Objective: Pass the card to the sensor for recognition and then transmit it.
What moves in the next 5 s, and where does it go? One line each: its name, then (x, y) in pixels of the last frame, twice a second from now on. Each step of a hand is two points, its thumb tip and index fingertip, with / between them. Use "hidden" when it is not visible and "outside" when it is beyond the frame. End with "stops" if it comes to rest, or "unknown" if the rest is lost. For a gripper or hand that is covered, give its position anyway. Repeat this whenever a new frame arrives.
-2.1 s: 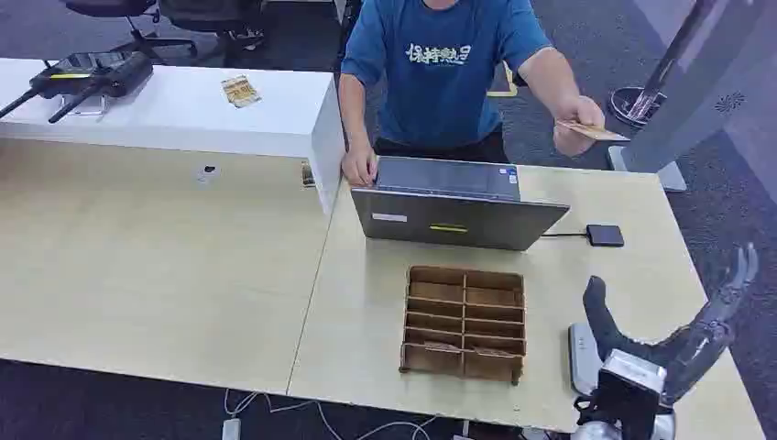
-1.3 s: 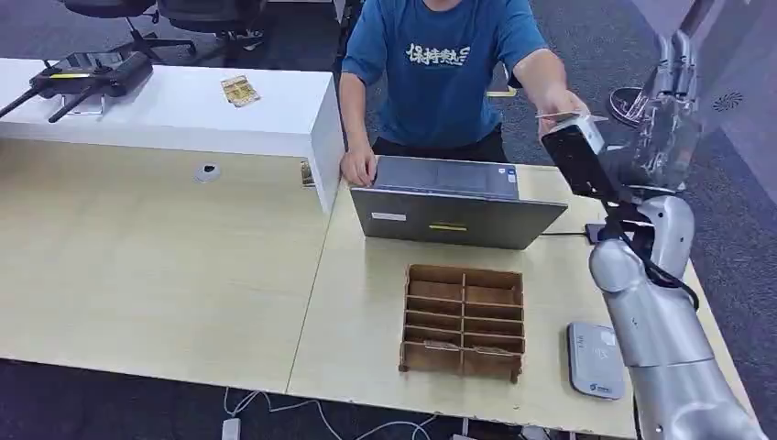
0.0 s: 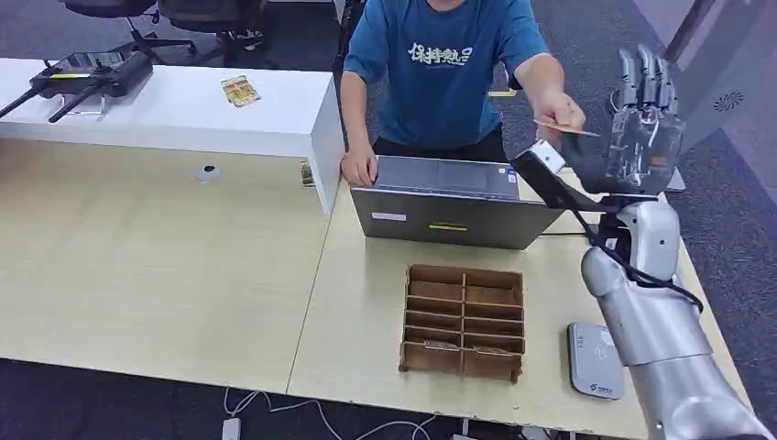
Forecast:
yellow printed card: (567, 128) (578, 113) (579, 117) (600, 119) (645, 149) (696, 196) (676, 255) (651, 290) (641, 308) (642, 329) (623, 335)
robot hand: (569, 139)/(623, 51) (590, 123)/(601, 108) (590, 124)/(604, 110) (614, 126)/(626, 114) (660, 155)/(673, 145) (710, 202)/(727, 194) (692, 261)/(708, 254) (665, 295)/(680, 289) (653, 315)/(671, 306) (656, 338)/(674, 328) (638, 342)/(654, 332)
human hand on the right: (560, 120)/(573, 130) (552, 114)/(569, 123) (539, 165)/(551, 176) (530, 189)/(539, 199) stops

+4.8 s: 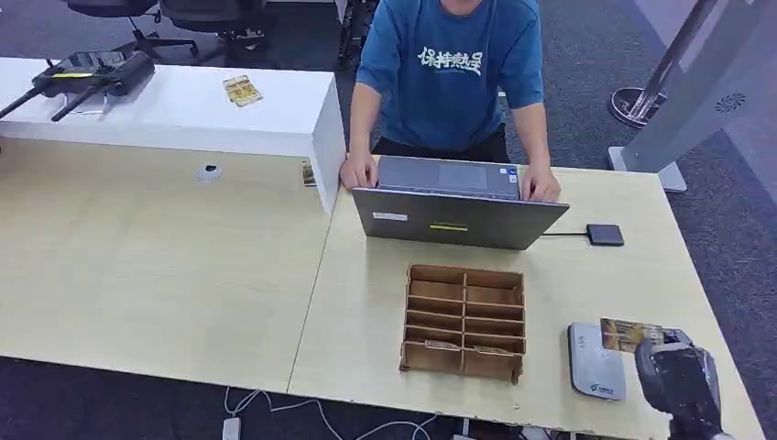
yellow printed card: (631, 337) (611, 333) (602, 339) (604, 345) (608, 354) (617, 361) (611, 363) (609, 363) (606, 363) (625, 320) (643, 276)
robot hand: (646, 344)/(664, 334) (626, 338)/(639, 329) (614, 342)/(630, 334) (616, 348)/(631, 340) (620, 357)/(636, 349) (630, 363)/(646, 356) (622, 363)/(637, 356) (620, 362)/(636, 355) (616, 362)/(631, 354) (637, 322)/(654, 312) (659, 283)/(678, 271)
human hand on the right: (526, 192)/(534, 201) (526, 192)/(534, 201) (526, 192)/(534, 201) (526, 192)/(534, 201) (526, 192)/(534, 201) (524, 192)/(533, 201) (524, 192)/(533, 201) (524, 192)/(533, 201) (524, 192)/(533, 201) (535, 185)/(539, 194) (545, 179)/(545, 187)

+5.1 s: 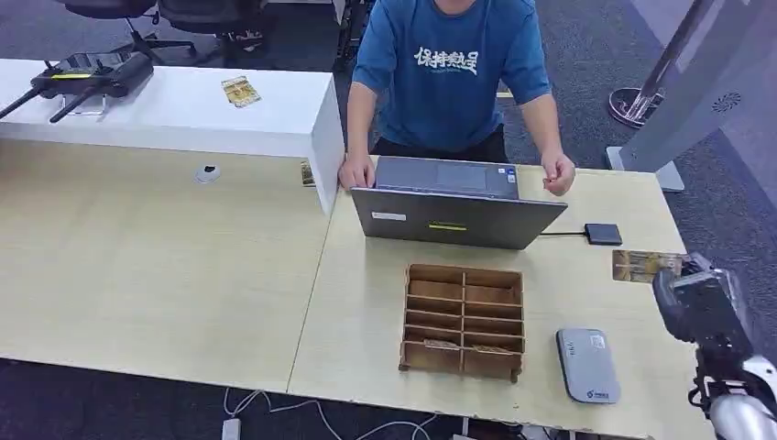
yellow printed card: (647, 267) (628, 203) (609, 139) (592, 113) (532, 101) (341, 63) (319, 78) (310, 84) stops
robot hand: (663, 275)/(682, 263) (644, 210)/(660, 196) (624, 146)/(637, 130) (608, 121)/(620, 105) (596, 124)/(614, 101) (593, 132)/(631, 74) (592, 137)/(630, 77) (600, 170)/(665, 106) (615, 211)/(702, 147) (617, 264)/(709, 206) (603, 308)/(694, 260)
human hand on the right: (548, 177)/(546, 186) (558, 153)/(566, 154) (568, 129)/(585, 122) (563, 115)/(583, 108) (513, 102)/(526, 100) (366, 75)/(358, 76) (411, 109)/(401, 106) (445, 138)/(438, 141) (454, 138)/(449, 148) (451, 59)/(446, 58) (451, 10)/(448, 1)

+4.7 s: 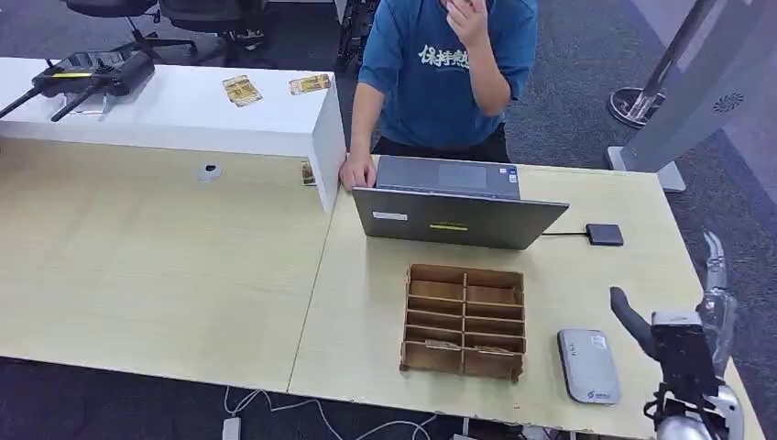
robot hand: (616, 290)/(708, 235) (595, 320)/(686, 277) (574, 350)/(663, 320) (554, 380)/(641, 362) (499, 384)/(571, 331) (480, 394)/(527, 334) (481, 393)/(523, 334) (485, 387)/(519, 327) (488, 380)/(516, 319) (490, 377)/(512, 315) (487, 383)/(503, 319)

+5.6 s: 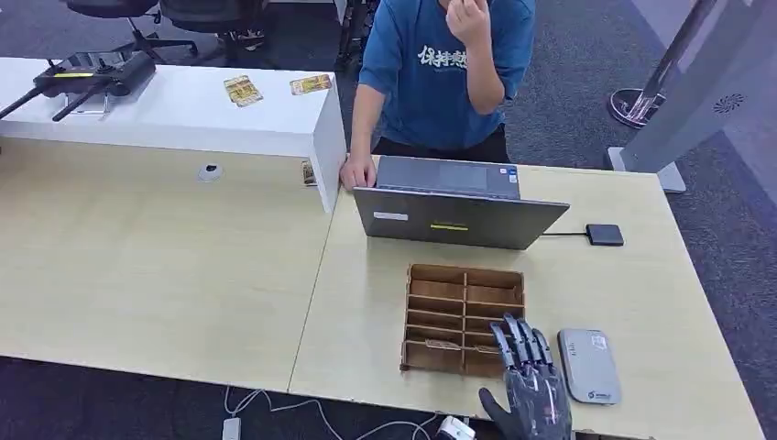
robot hand: (483, 390)/(493, 325) (484, 377)/(496, 310) (485, 372)/(497, 303) (486, 376)/(498, 305) (485, 381)/(499, 310) (483, 384)/(498, 314) (481, 387)/(497, 318) (478, 387)/(494, 319) stops
human hand on the right: (453, 11)/(459, 1) (475, 36)/(476, 28) (519, 151)/(521, 158) (524, 188)/(530, 198) stops

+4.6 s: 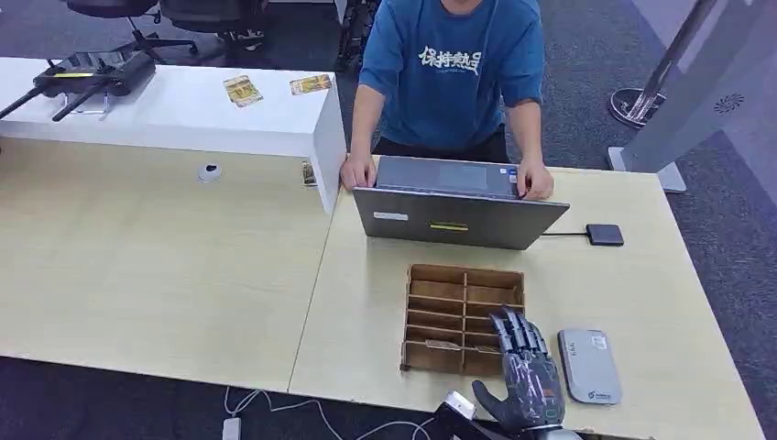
robot hand: (477, 383)/(492, 315) (477, 381)/(493, 313) (481, 378)/(499, 308) (486, 375)/(503, 305) (493, 380)/(507, 311) (496, 384)/(506, 315) (494, 384)/(502, 315) (486, 385)/(489, 315) (486, 387)/(489, 317) (486, 383)/(490, 315) (486, 379)/(490, 312)

